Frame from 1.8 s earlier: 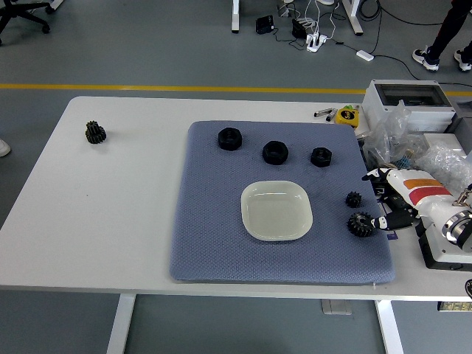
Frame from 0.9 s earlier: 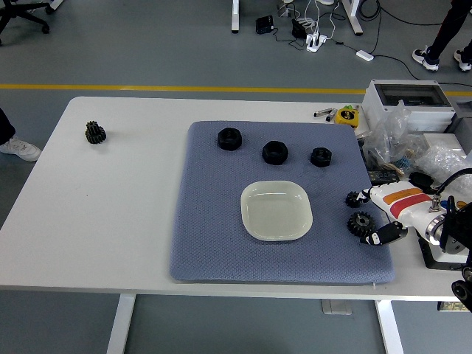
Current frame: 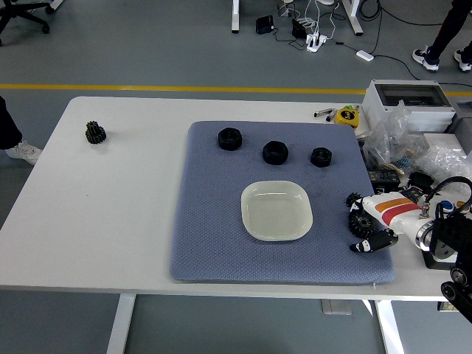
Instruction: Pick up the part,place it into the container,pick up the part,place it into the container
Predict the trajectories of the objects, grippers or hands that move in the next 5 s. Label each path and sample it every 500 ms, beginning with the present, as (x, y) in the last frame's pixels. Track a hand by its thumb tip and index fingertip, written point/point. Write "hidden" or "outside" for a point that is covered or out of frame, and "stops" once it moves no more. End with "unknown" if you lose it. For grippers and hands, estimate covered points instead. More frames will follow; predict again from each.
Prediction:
large black gear: (361, 224) (364, 225) (361, 222) (353, 217) (319, 203) (285, 206) (275, 210) stops
white five-fingered robot hand: (350, 248)/(351, 218) (361, 238)/(356, 218) (358, 236)/(353, 215) (350, 231)/(344, 209) (319, 218)/(309, 194) (286, 220)/(272, 197) (279, 224)/(252, 194) (291, 209)/(259, 170) (331, 195)/(313, 153) (350, 209)/(343, 182) (353, 205)/(352, 188)

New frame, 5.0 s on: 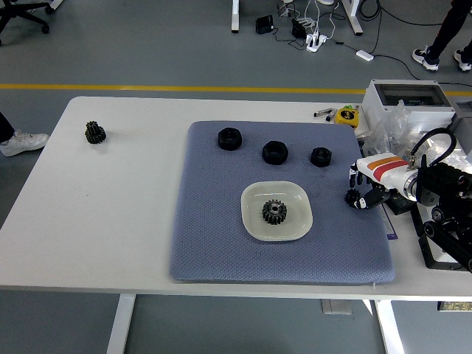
small black gear: (353, 198) (352, 198) (349, 196) (322, 191) (288, 198) (277, 206) stops
white five-fingered robot hand: (353, 205)/(352, 188) (353, 206)/(352, 190) (351, 205)/(348, 188) (324, 201)/(320, 183) (291, 208)/(285, 190) (281, 215)/(273, 198) (281, 217)/(271, 199) (283, 216)/(267, 190) (290, 206)/(273, 169) (322, 169)/(322, 132) (395, 149)/(391, 124)

